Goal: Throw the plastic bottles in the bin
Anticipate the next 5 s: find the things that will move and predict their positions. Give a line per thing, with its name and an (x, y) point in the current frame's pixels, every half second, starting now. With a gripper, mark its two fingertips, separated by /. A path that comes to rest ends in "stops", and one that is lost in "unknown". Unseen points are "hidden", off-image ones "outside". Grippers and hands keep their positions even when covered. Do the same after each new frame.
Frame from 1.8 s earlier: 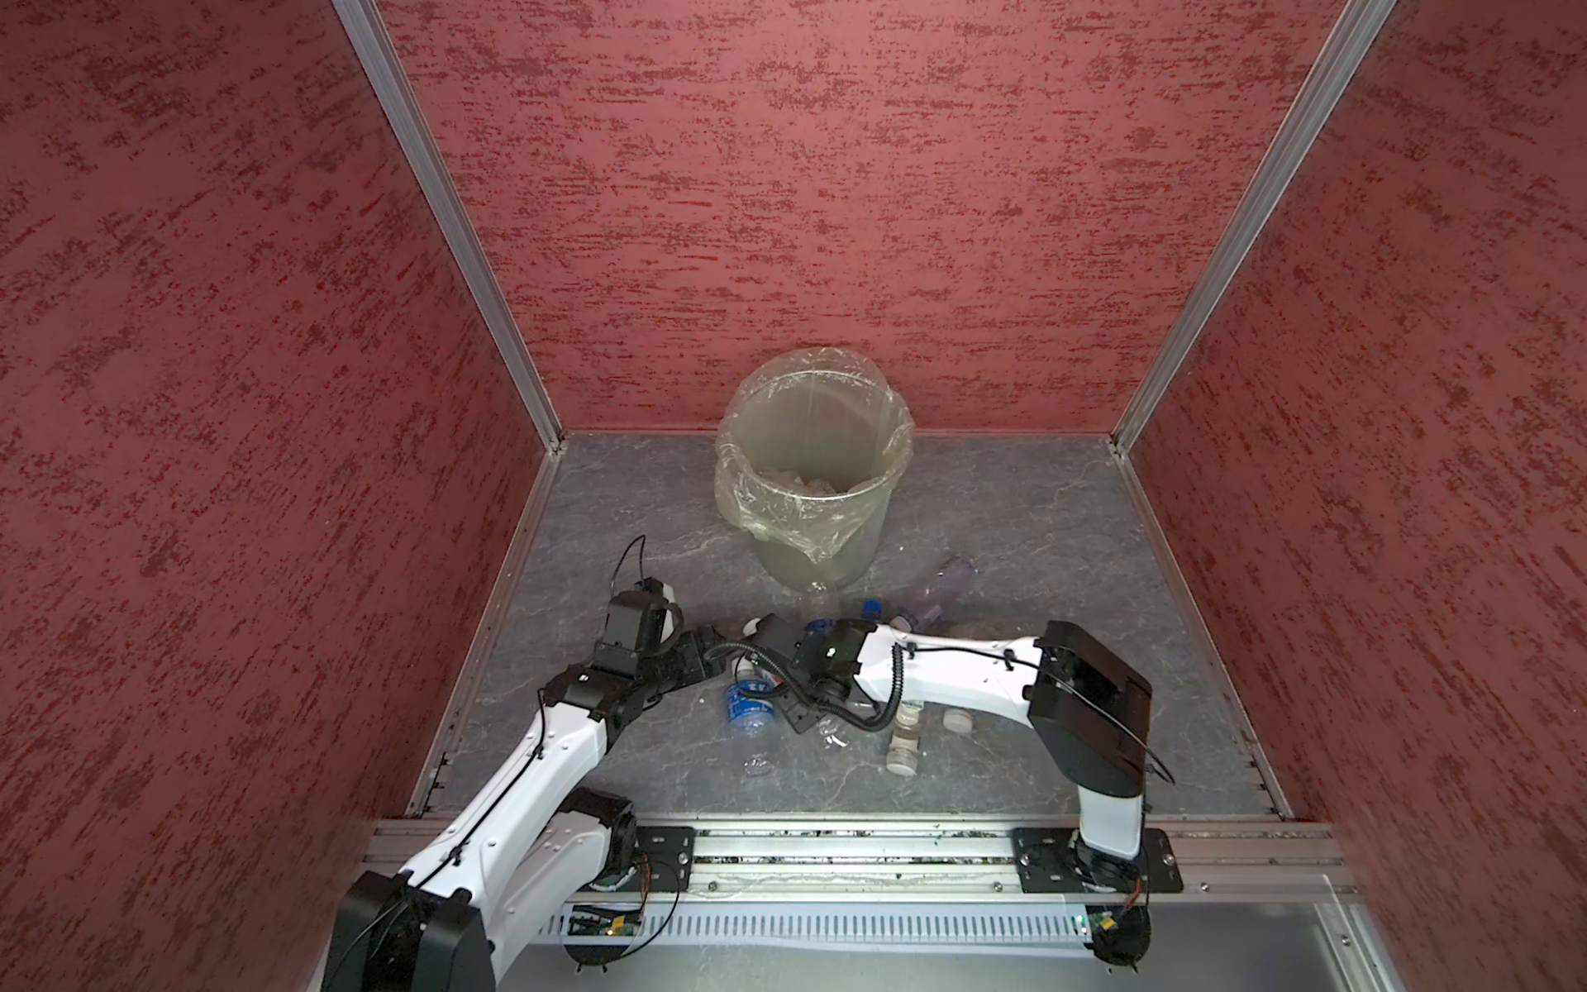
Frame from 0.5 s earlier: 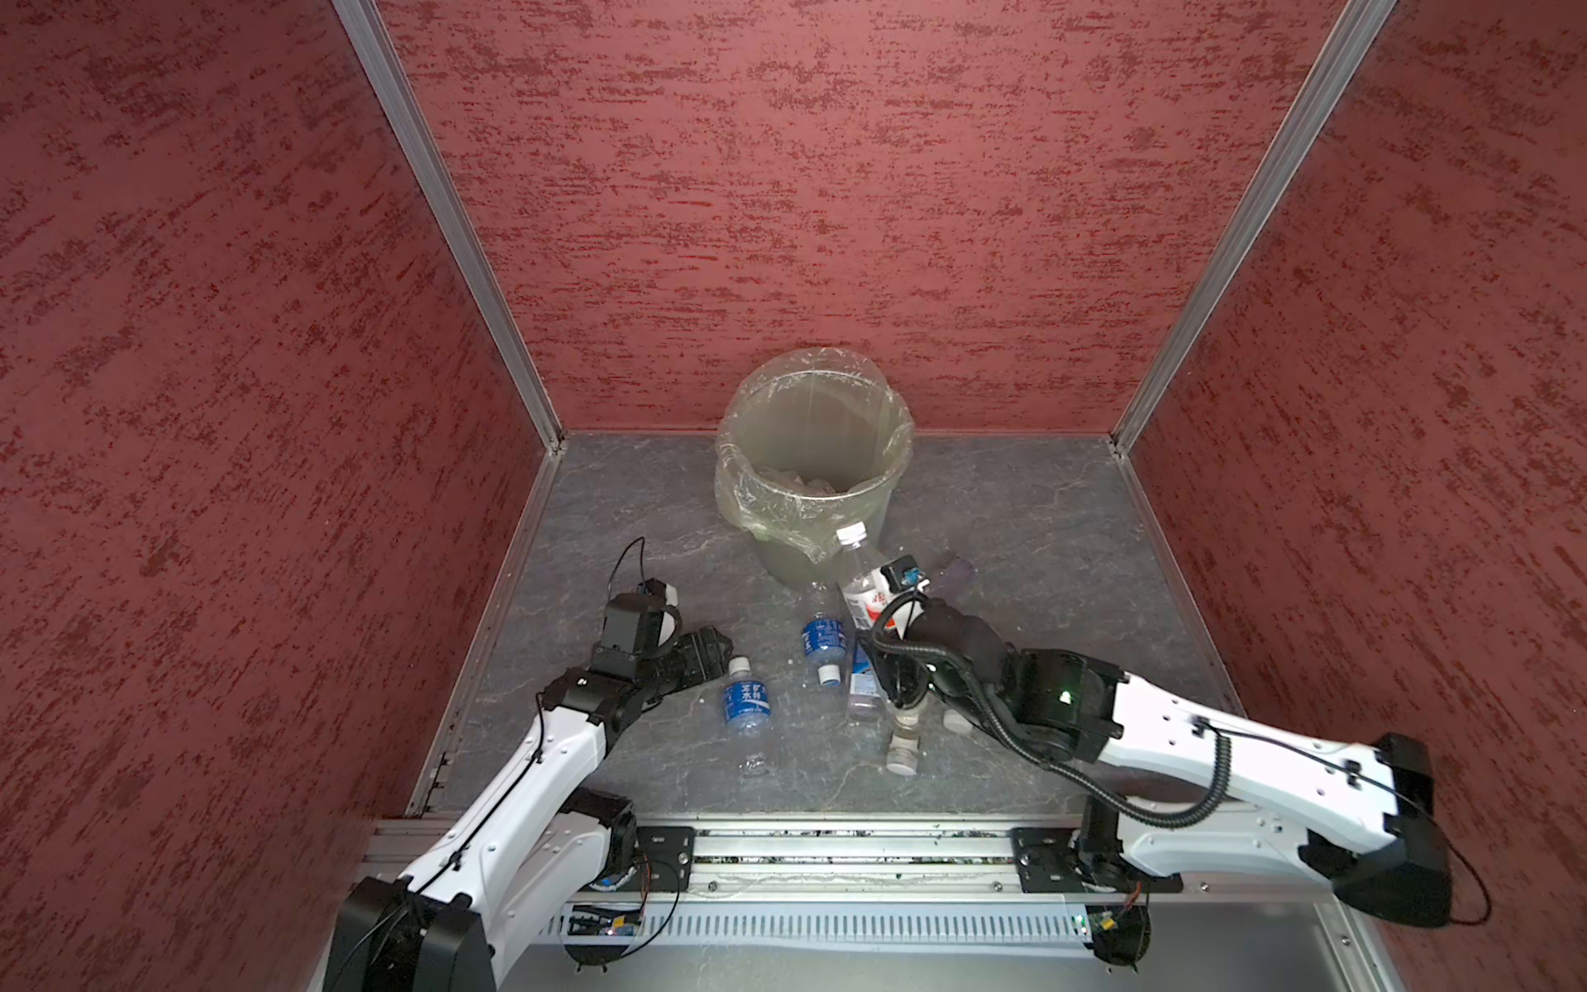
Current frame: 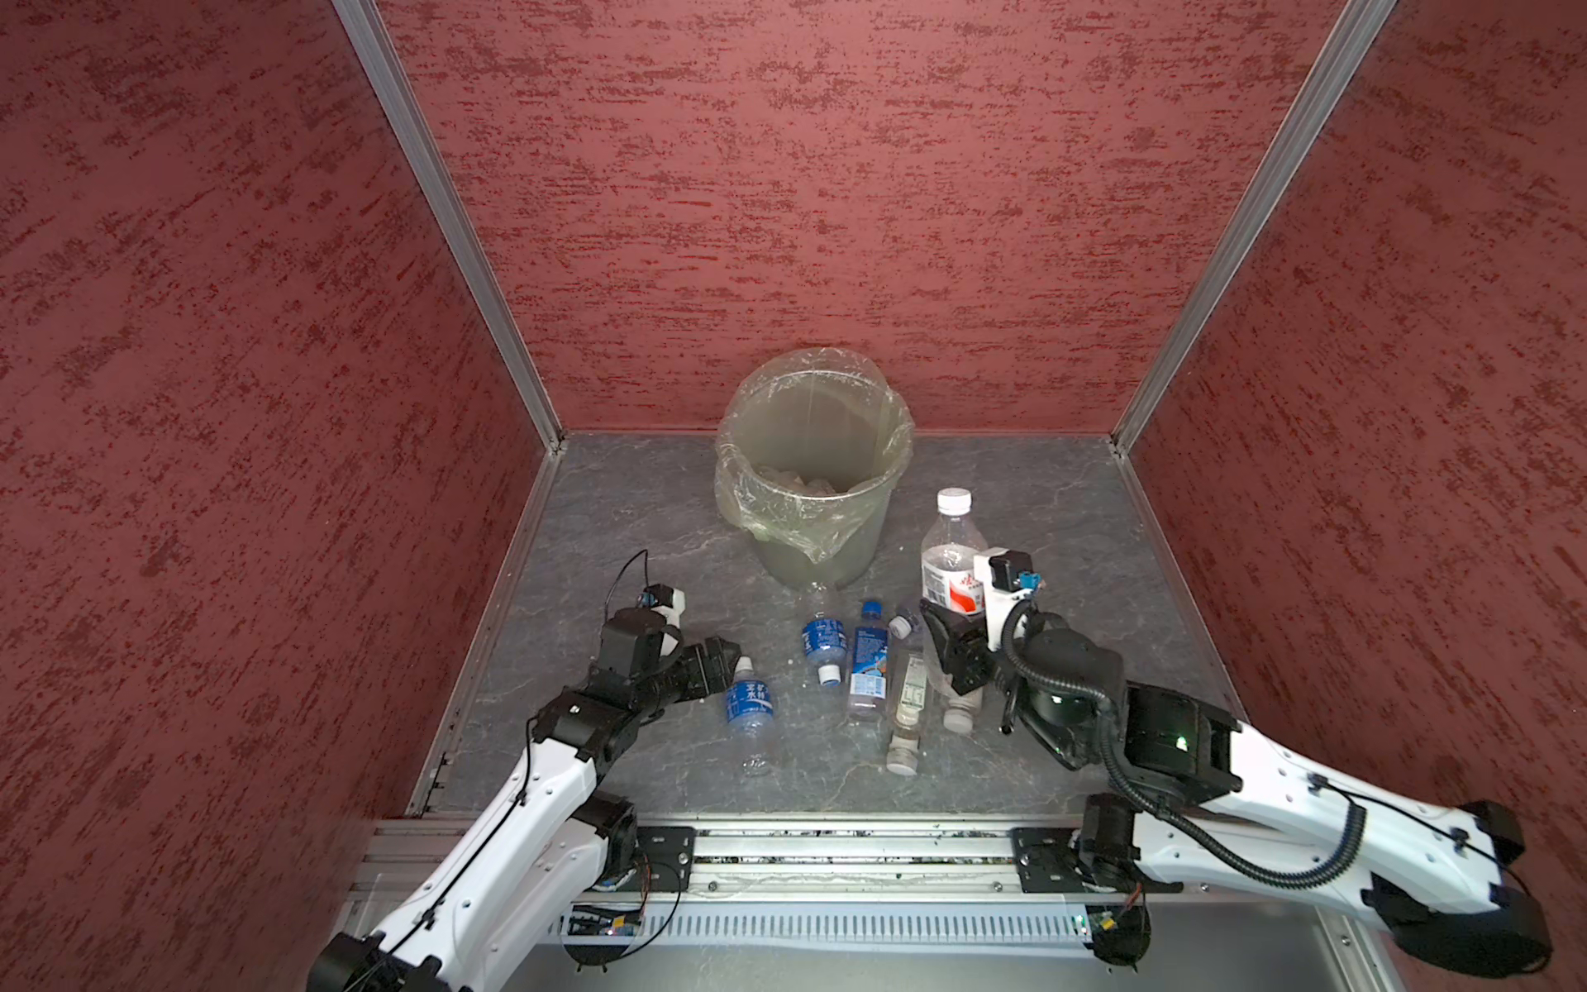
clear bottle with red label: (955, 570) (962, 551) (907, 514) (852, 478) (841, 471) stops
robot's left gripper: (693, 660)/(739, 651) (702, 657)/(748, 654) (701, 655)/(747, 652) (698, 655)/(745, 652) (693, 658)/(747, 654) (704, 639)/(761, 637) (740, 637)/(791, 641) (720, 667)/(773, 660) (723, 696)/(772, 689) (721, 717)/(768, 708) (732, 726)/(778, 716)
robot's right gripper: (922, 605)/(952, 593) (925, 576)/(957, 564) (835, 304)/(910, 303) (840, 340)/(912, 332) (898, 399)/(972, 392) (961, 500)/(1033, 502) (979, 582)/(1045, 588) (980, 618)/(1042, 626) (985, 631)/(1045, 640) stops

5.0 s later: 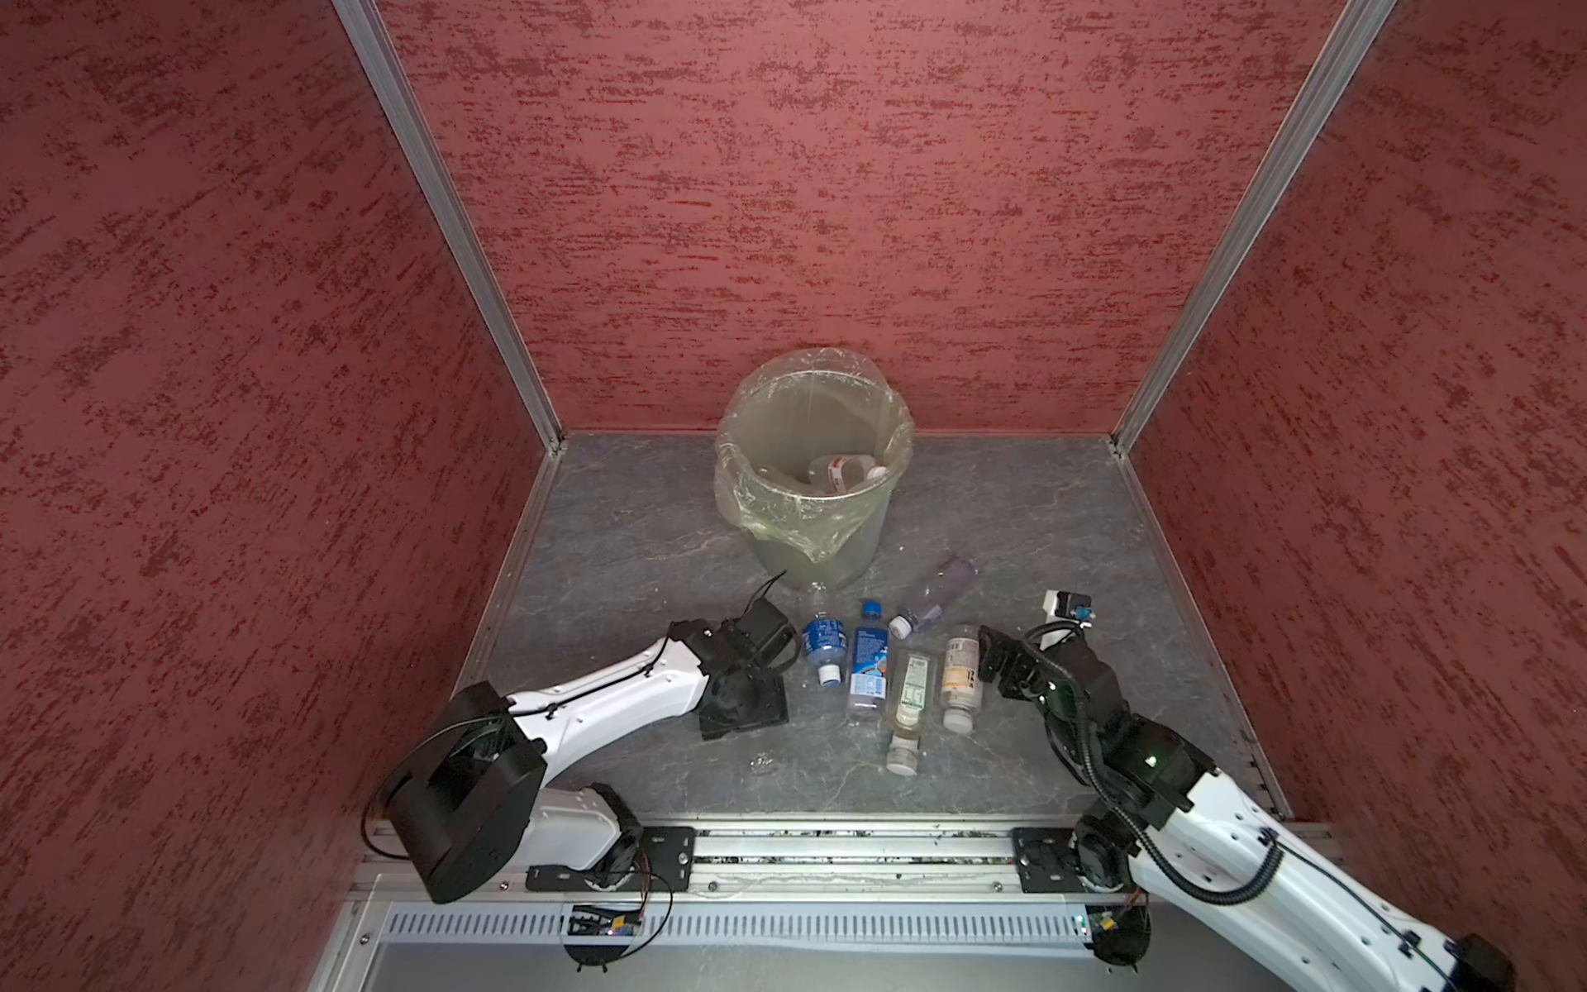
blue-label bottle with white cap: (754, 712) (754, 712) (754, 709) hidden (746, 660) (725, 638) (753, 539) (811, 436) (821, 456) stops
robot's left gripper: (732, 726)/(778, 716) (735, 729)/(781, 718) (743, 728)/(780, 720) (748, 704)/(782, 696) (747, 666)/(779, 663) (726, 639)/(759, 641) (731, 567)/(768, 575) (760, 367)/(829, 369) (731, 371)/(803, 372) (734, 430)/(802, 433) (725, 482)/(792, 488)
robot's right gripper: (981, 631)/(1040, 639) (978, 632)/(1037, 640) (975, 632)/(1034, 640) (974, 632)/(1033, 640) (974, 633)/(1033, 641) (973, 633)/(1032, 641) (973, 633)/(1032, 641) (973, 632)/(1032, 639) (973, 632)/(1032, 639) (970, 636)/(1029, 643) (956, 614)/(1015, 620)

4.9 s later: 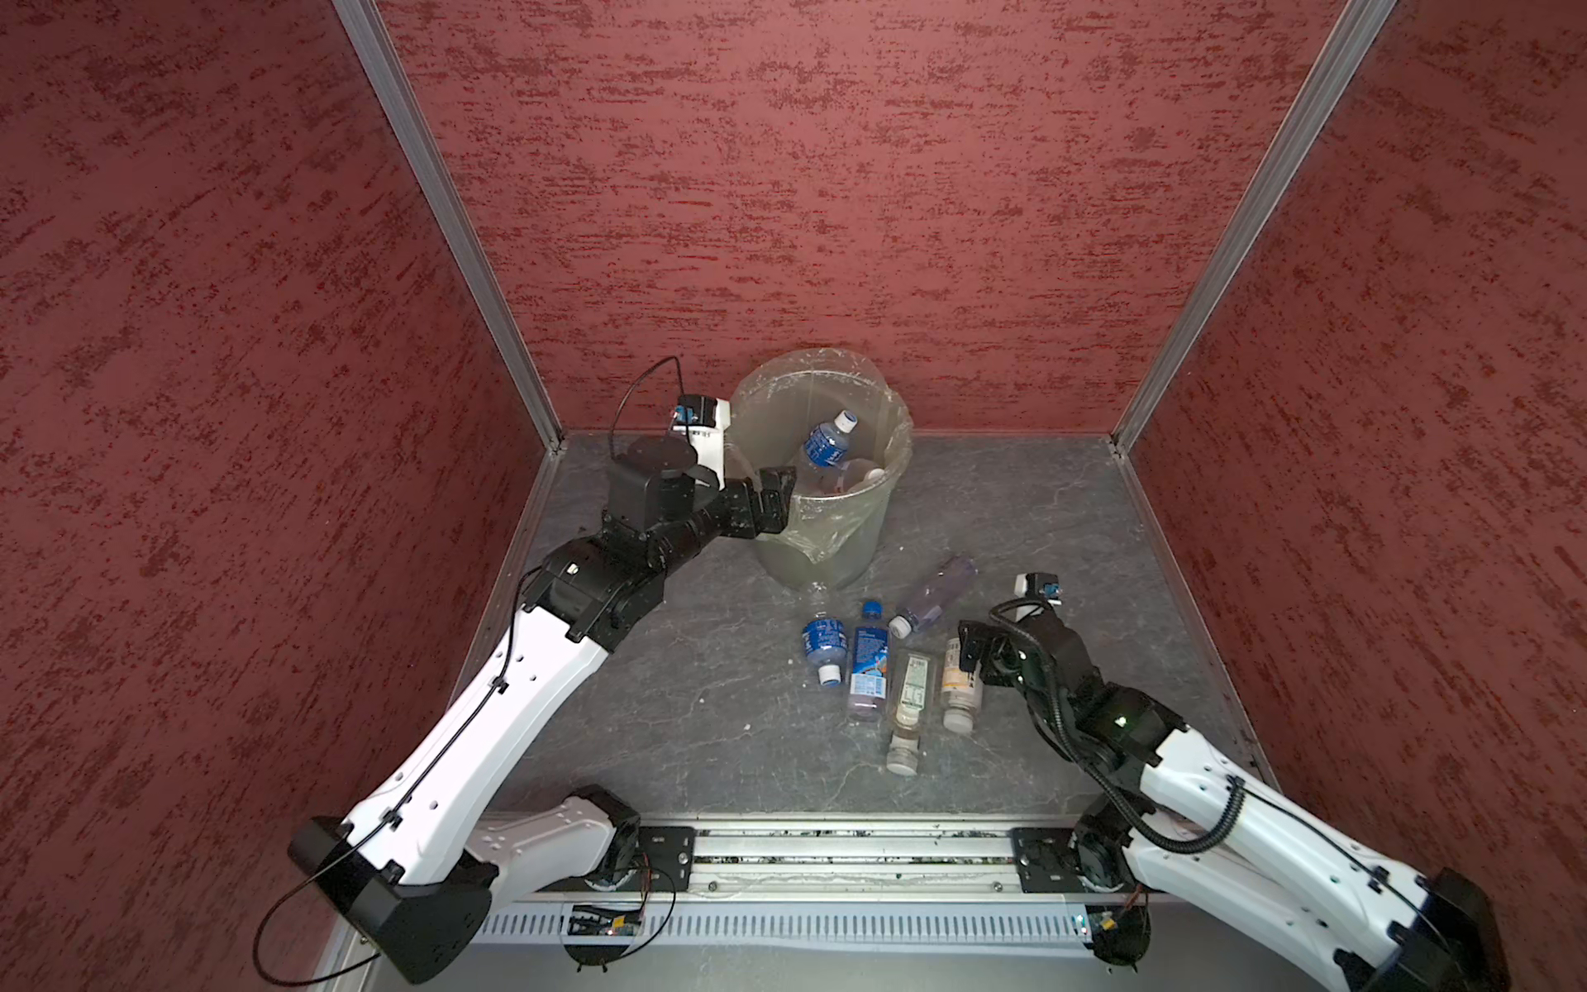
robot's left gripper: (725, 467)/(793, 473) (737, 539)/(798, 547) (743, 579)/(801, 587) (741, 598)/(797, 604) (738, 608)/(793, 611) stops
robot's right gripper: (960, 625)/(1020, 630) (935, 605)/(992, 608) (902, 610)/(961, 607) (879, 613)/(939, 609) (867, 626)/(926, 619) (849, 645)/(903, 636) (843, 662)/(890, 653) (835, 664)/(874, 656) (830, 673)/(870, 663) stops

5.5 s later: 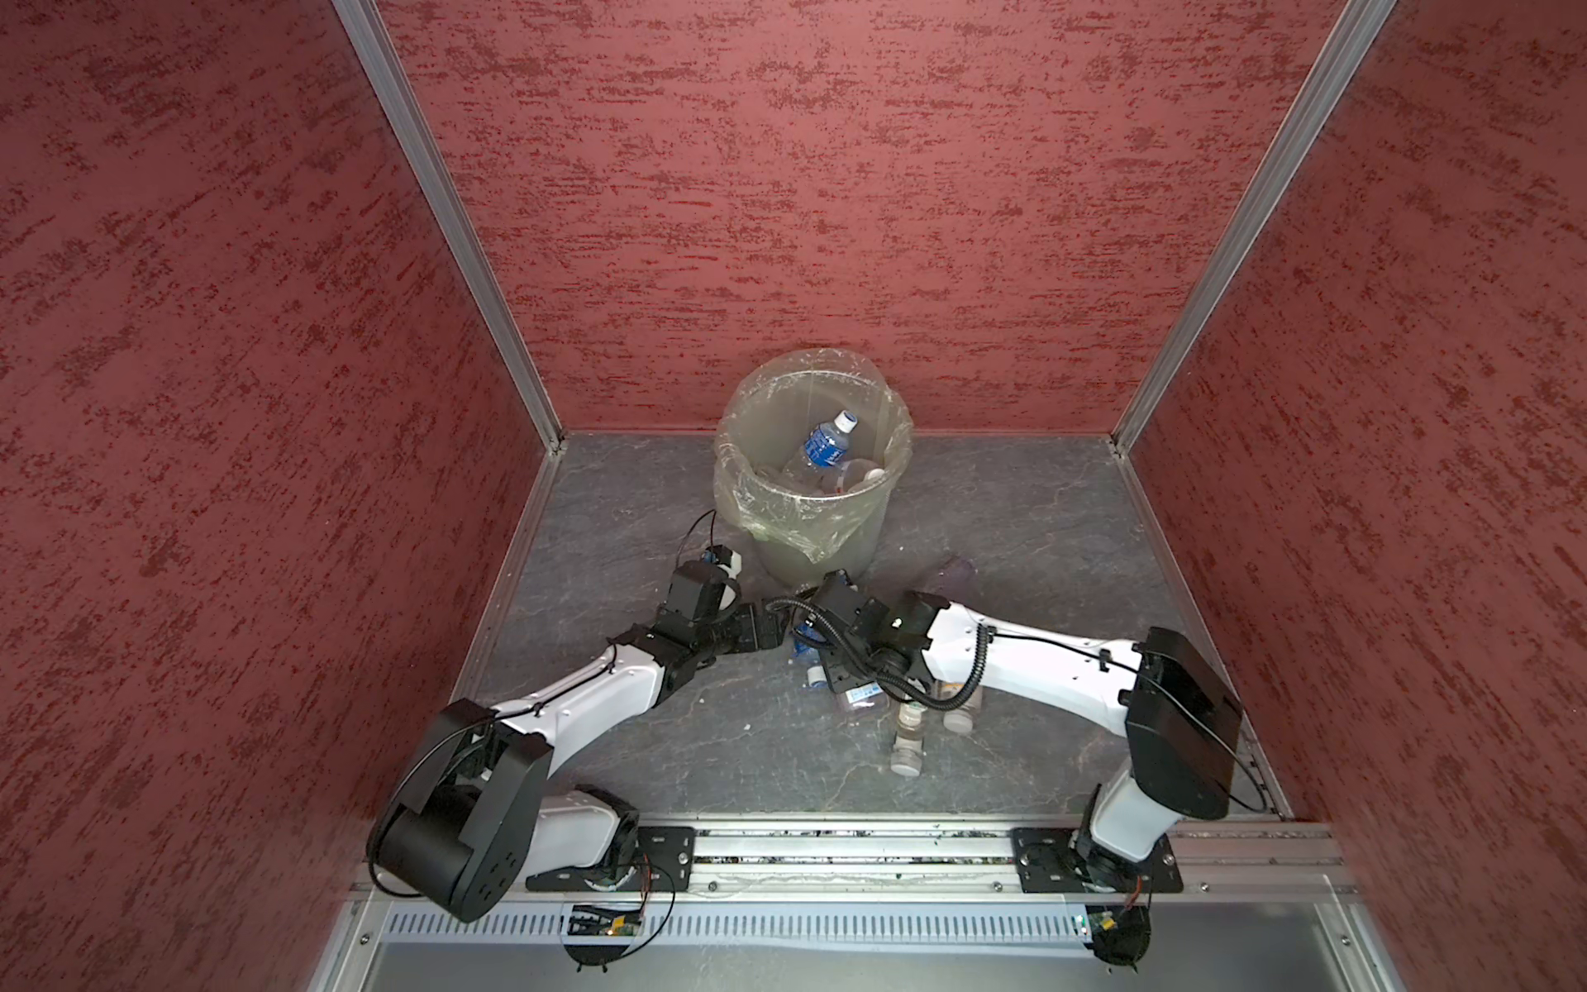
clear bottle with blue cap: (853, 660) (868, 645) (904, 620) (935, 583) (893, 448) (812, 435) stops
robot's left gripper: (737, 620)/(788, 615) (742, 618)/(793, 614) (743, 617)/(794, 614) (746, 609)/(796, 608) (752, 610)/(801, 609) (751, 611)/(800, 610) (752, 613)/(801, 612) (767, 627)/(819, 630) (781, 617)/(838, 620) (799, 622)/(855, 626) (806, 628)/(856, 633)
robot's right gripper: (828, 668)/(860, 657) (852, 657)/(885, 645) (884, 628)/(918, 613) (899, 600)/(939, 584) (844, 330)/(902, 332) (814, 391)/(877, 382) (873, 421)/(941, 415) (944, 496)/(1010, 496) (968, 573)/(1030, 579) (973, 626)/(1032, 633) (977, 641)/(1035, 648)

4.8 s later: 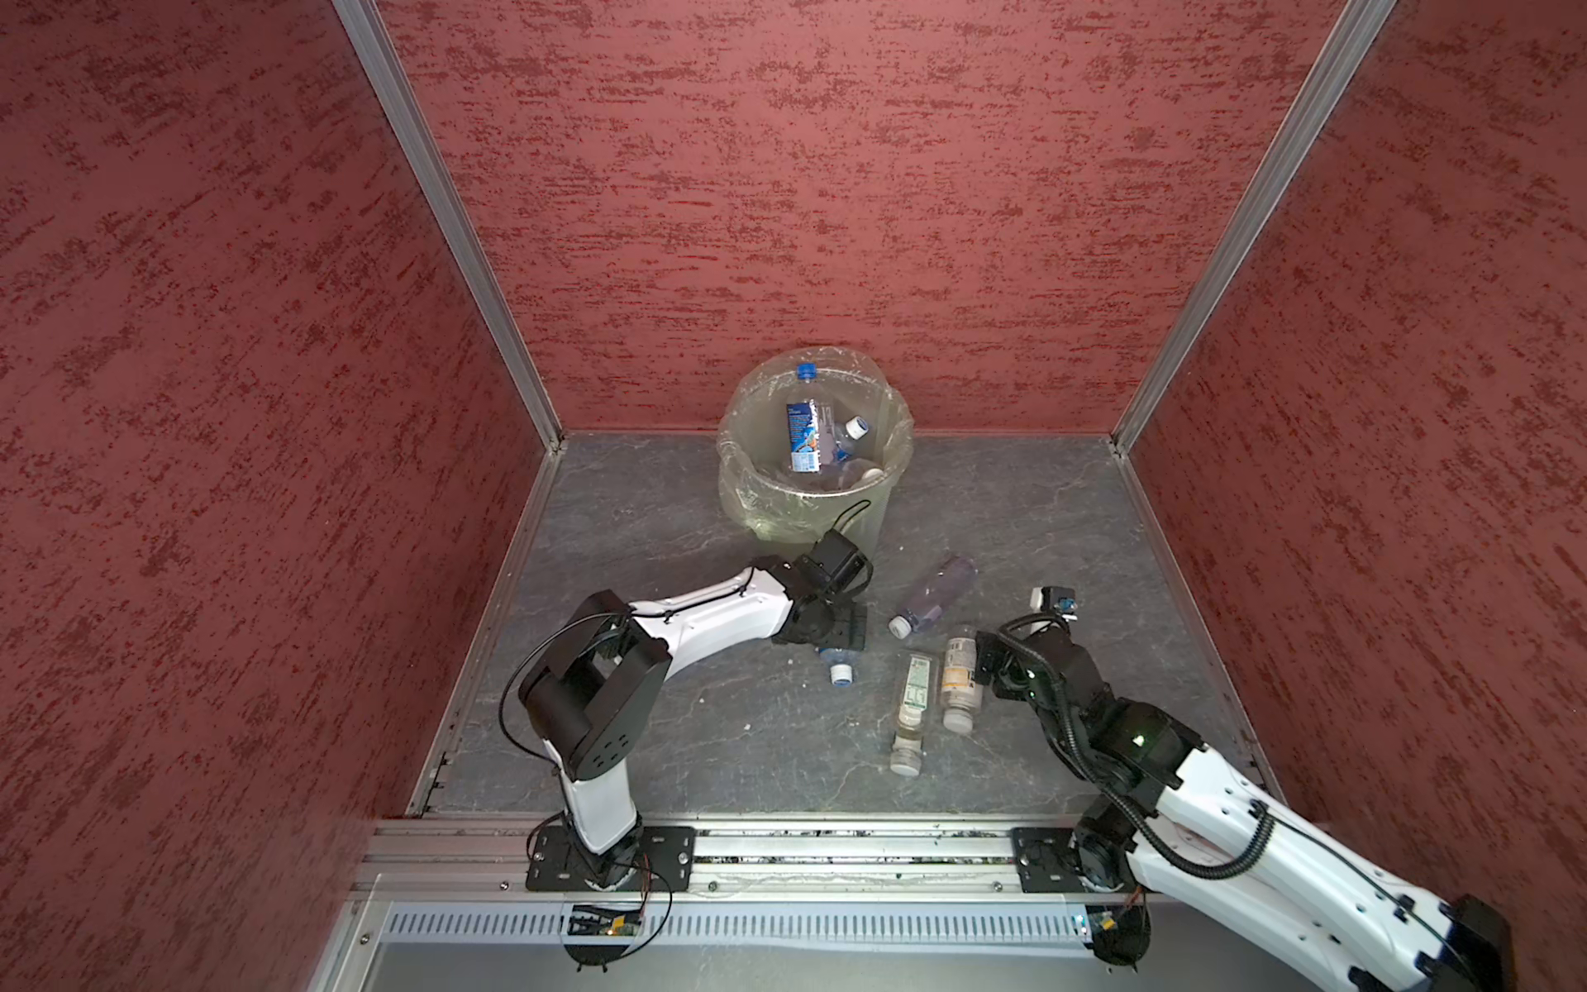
blue-label bottle with white cap: (838, 635) (831, 635) (822, 666) (819, 676) (816, 677) (814, 677) (801, 675) (779, 664) (760, 644) (783, 568) (806, 492)
robot's left gripper: (802, 629)/(856, 634) (810, 634)/(852, 638) (804, 660)/(844, 668) (791, 676)/(840, 689) (794, 666)/(839, 677) (799, 670)/(835, 680) (792, 663)/(828, 673) (773, 638)/(811, 648) (747, 625)/(787, 637) (741, 568)/(785, 581) (750, 380)/(815, 378)

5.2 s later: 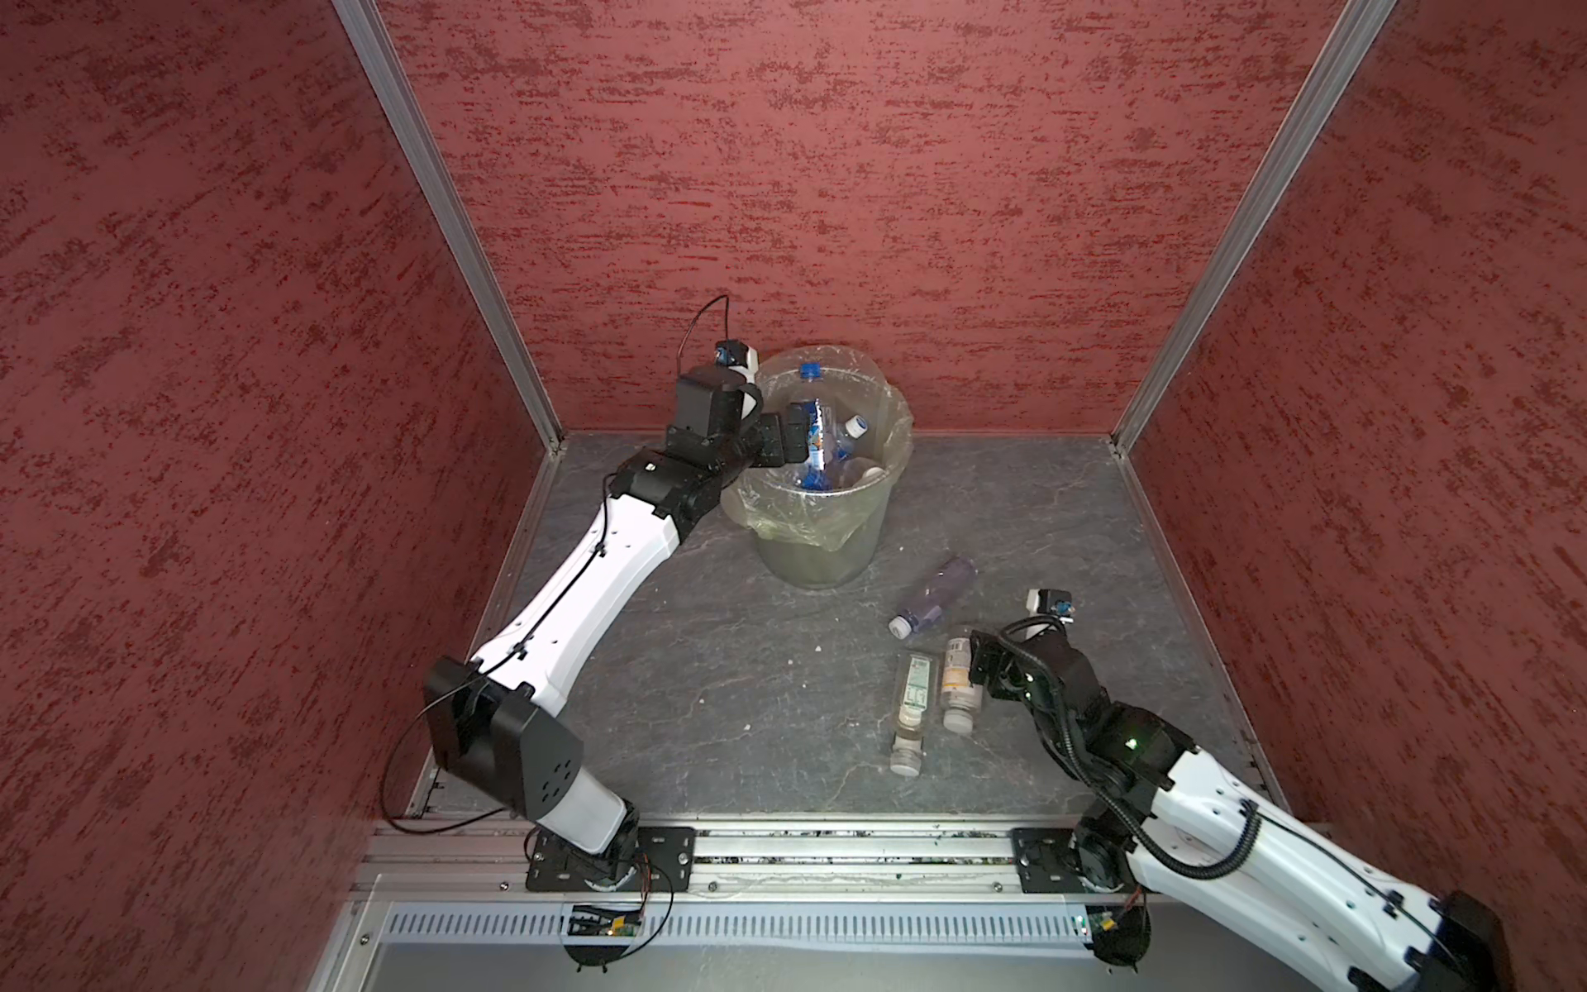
robot's left gripper: (741, 418)/(805, 416) (720, 406)/(788, 405) (726, 454)/(793, 456) (761, 499)/(825, 508) (785, 550)/(844, 564) (799, 587)/(855, 604) stops
robot's right gripper: (972, 635)/(1029, 642) (971, 637)/(1028, 644) (970, 639)/(1028, 646) (969, 641)/(1026, 648) (969, 639)/(1031, 647) (968, 634)/(1031, 644) (941, 609)/(1005, 618) (931, 626)/(994, 631) (931, 638)/(993, 643) (936, 643)/(997, 647) (948, 666)/(997, 670)

